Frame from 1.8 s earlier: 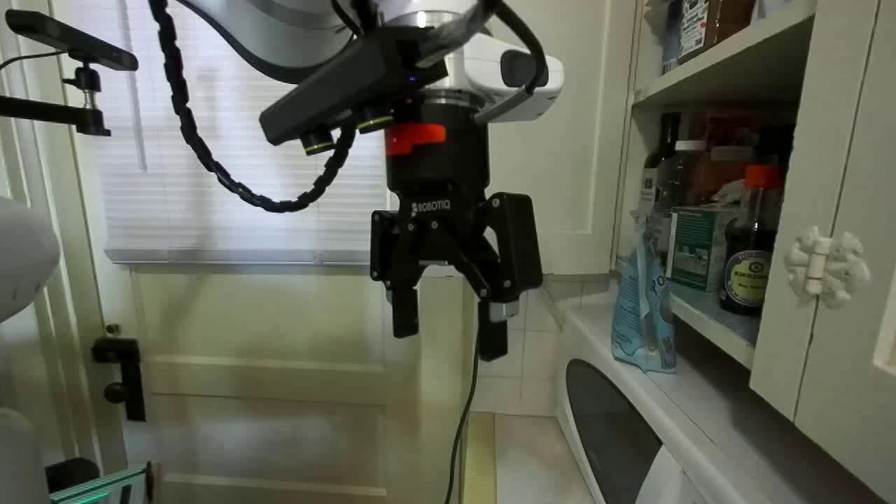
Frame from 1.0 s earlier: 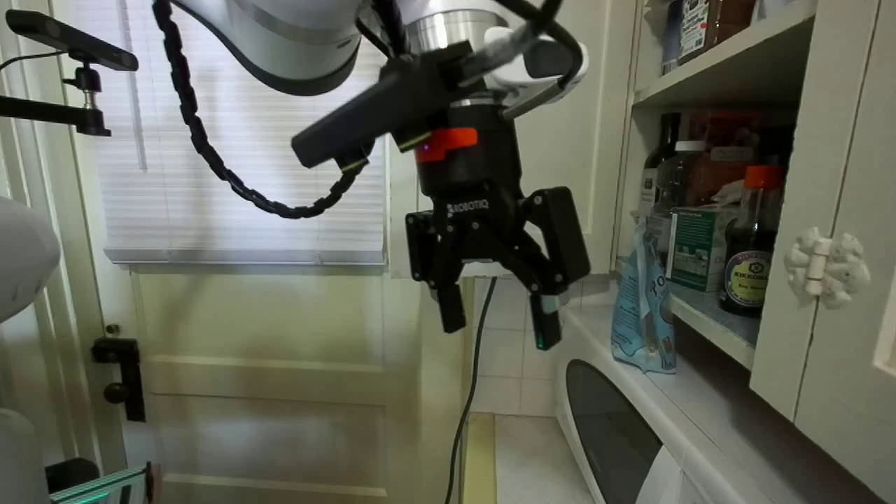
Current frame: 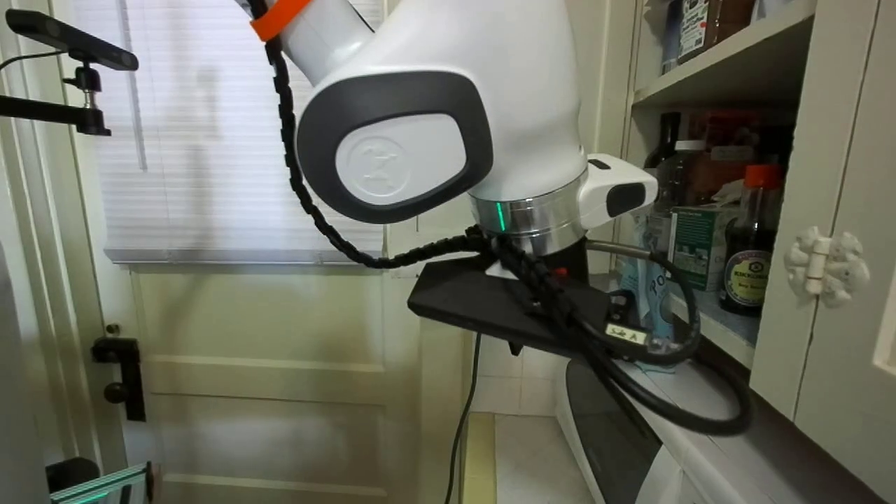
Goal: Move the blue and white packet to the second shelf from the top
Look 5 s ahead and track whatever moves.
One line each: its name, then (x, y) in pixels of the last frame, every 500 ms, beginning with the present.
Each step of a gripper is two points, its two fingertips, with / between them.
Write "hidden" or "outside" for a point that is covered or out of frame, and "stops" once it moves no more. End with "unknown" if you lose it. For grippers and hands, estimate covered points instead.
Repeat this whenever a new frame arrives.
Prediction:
blue and white packet: (644, 300) (644, 300) (644, 300) (644, 300) (644, 300) (644, 300) (644, 300) (644, 300) (643, 299) (626, 281) (601, 250)
gripper: (599, 373)/(519, 349) (611, 356)/(531, 336) (645, 331)/(561, 321) (657, 334)/(576, 327) (673, 336)/(593, 328) (676, 333)/(604, 327) (661, 338)/(610, 333) (667, 335)/(620, 330) (652, 333)/(641, 332) (629, 321)/(628, 321) (592, 285)/(591, 285)

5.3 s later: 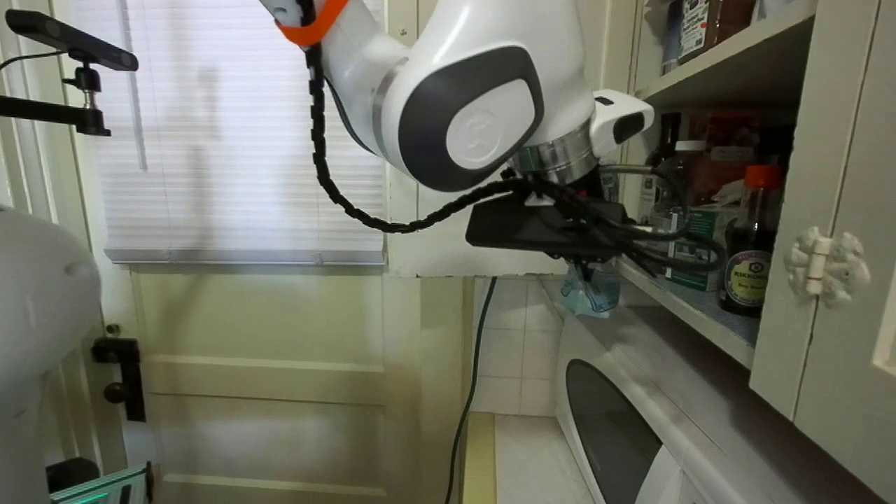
blue and white packet: (591, 237) (578, 160) (570, 76) (578, 11) hidden hidden hidden hidden hidden hidden hidden
gripper: (586, 275)/(585, 275) (589, 211)/(588, 211) (559, 107)/(558, 107) outside outside outside outside outside outside outside outside

